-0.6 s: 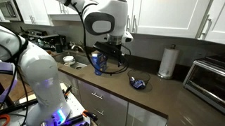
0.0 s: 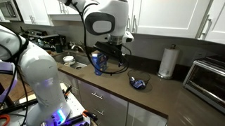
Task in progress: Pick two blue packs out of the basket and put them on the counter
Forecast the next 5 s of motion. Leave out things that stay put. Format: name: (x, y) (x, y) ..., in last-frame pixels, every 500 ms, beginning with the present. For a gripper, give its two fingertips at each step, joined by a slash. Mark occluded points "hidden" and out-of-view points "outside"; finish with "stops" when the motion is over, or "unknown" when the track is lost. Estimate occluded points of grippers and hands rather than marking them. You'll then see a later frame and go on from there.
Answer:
blue snack pack: (133, 81) (133, 81) (133, 81) (133, 81) (133, 81) (133, 81) (134, 81) (135, 82) (137, 81) (136, 75) (132, 65)
blue snack pack: (137, 84) (137, 84) (137, 84) (137, 84) (137, 84) (137, 84) (138, 84) (139, 84) (139, 82) (138, 75) (134, 65)
gripper: (119, 66)/(108, 61) (131, 67)/(119, 62) (138, 66)/(127, 62) (140, 70)/(130, 66) (139, 77)/(130, 73) (143, 81)/(133, 78) (142, 83)/(133, 80) (140, 84)/(134, 81) (137, 82)/(135, 82) (137, 75)/(137, 75) (133, 65)/(133, 65)

